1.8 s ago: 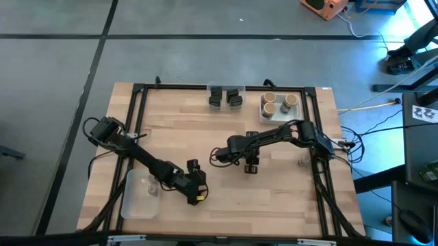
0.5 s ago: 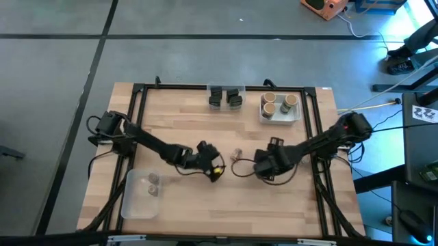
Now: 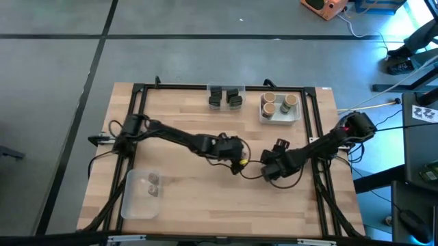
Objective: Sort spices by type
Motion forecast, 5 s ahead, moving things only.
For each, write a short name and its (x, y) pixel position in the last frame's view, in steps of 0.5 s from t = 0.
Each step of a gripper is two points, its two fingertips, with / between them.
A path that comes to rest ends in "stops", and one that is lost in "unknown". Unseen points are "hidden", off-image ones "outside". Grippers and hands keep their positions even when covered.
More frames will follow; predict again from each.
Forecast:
robot's left gripper: (236, 148)/(242, 160) (239, 148)/(246, 158) (238, 149)/(244, 158) (238, 154)/(241, 161) (223, 161)/(225, 169) (226, 172)/(226, 180) (229, 174)/(228, 182) (230, 172)/(229, 180) (235, 174)/(234, 181) (234, 172)/(232, 183) (227, 173)/(225, 184)
robot's right gripper: (268, 161)/(271, 151) (268, 162)/(272, 153) (268, 161)/(272, 152) (266, 162)/(270, 153) (253, 168)/(257, 158) (238, 174)/(240, 163) (231, 181)/(231, 169) (234, 180)/(235, 171) (235, 177)/(235, 174) stops

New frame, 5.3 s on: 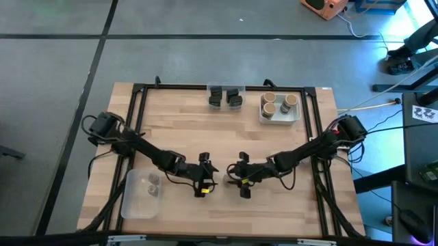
robot's left gripper: (219, 172)/(218, 183) (216, 174)/(216, 185) (229, 171)/(229, 182) (231, 174)/(231, 185) (229, 175)/(229, 183) (213, 177)/(213, 185) (177, 192)/(177, 201) (154, 195)/(155, 204) (155, 198)/(156, 206) (157, 197)/(157, 206) (151, 200)/(151, 211)
robot's right gripper: (227, 182)/(227, 173) (226, 183)/(226, 169) (243, 176)/(244, 162) (249, 173)/(252, 160) (249, 173)/(251, 160) (248, 172)/(251, 159) (244, 169)/(247, 156) (242, 165)/(247, 152) stops

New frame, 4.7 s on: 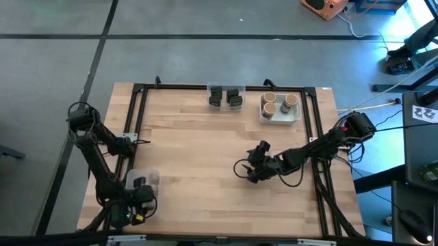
robot's left gripper: (154, 198)/(154, 208) (152, 199)/(151, 209) (178, 173)/(178, 183) (205, 151)/(206, 162) (211, 141)/(214, 152) (212, 139)/(214, 150) (212, 139)/(214, 150) (212, 139)/(214, 150) (211, 140)/(213, 151) (212, 145)/(214, 156) (213, 146)/(215, 156)
robot's right gripper: (242, 164)/(247, 152) (242, 165)/(247, 153) (243, 171)/(246, 158) (244, 170)/(245, 157) (260, 162)/(263, 149) (287, 160)/(292, 148) (295, 166)/(298, 154) (303, 165)/(304, 156) (304, 168)/(305, 157) (307, 166)/(306, 156) (303, 164)/(301, 157)

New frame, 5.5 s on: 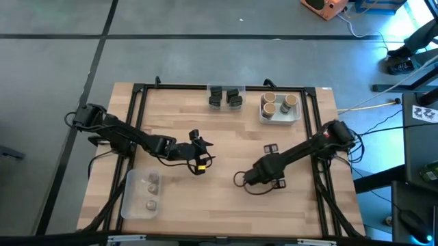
robot's left gripper: (213, 146)/(215, 156) (213, 148)/(215, 158) (213, 148)/(215, 158) (213, 147)/(215, 158) (220, 146)/(222, 157) (243, 147)/(245, 162) (256, 155)/(258, 170) (258, 161)/(259, 176) (258, 164)/(259, 173) (257, 165)/(257, 173) (238, 163)/(238, 170)
robot's right gripper: (278, 169)/(276, 161) (261, 170)/(260, 162) (258, 173)/(256, 164) (260, 173)/(258, 161) (270, 177)/(272, 165) stops

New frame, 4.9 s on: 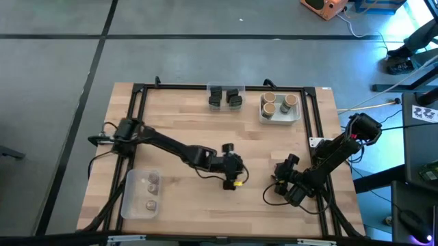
robot's left gripper: (243, 164)/(243, 172) (214, 170)/(215, 178) (171, 175)/(175, 182) (147, 179)/(152, 184) (141, 177)/(147, 181) (144, 176)/(150, 181) (143, 177)/(150, 183) (141, 180)/(147, 187) (175, 173)/(178, 182) (204, 168)/(203, 174) (208, 156)/(208, 159)
robot's right gripper: (271, 176)/(276, 165) (267, 175)/(272, 165) (264, 176)/(269, 166) (262, 173)/(268, 163) (262, 171)/(268, 162) (262, 170)/(268, 161) (262, 170)/(268, 161) (262, 171)/(268, 162) (259, 175)/(264, 165) (254, 169)/(256, 162) (249, 149)/(250, 144)

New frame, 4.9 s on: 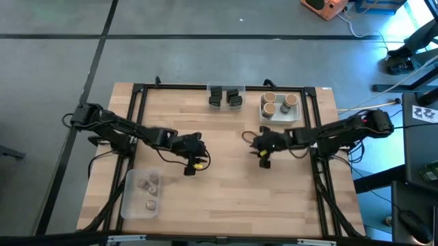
robot's left gripper: (208, 158)/(208, 162) (205, 143)/(205, 144) (200, 137)/(200, 137) (200, 137)/(200, 137) (201, 140)/(201, 140) (194, 138)/(194, 138) (181, 139)/(181, 139) (176, 134)/(176, 134) stops
robot's right gripper: (250, 153)/(250, 148) (249, 138)/(249, 135) (257, 134)/(257, 130) (266, 130)/(266, 129) (275, 123)/(275, 123) stops

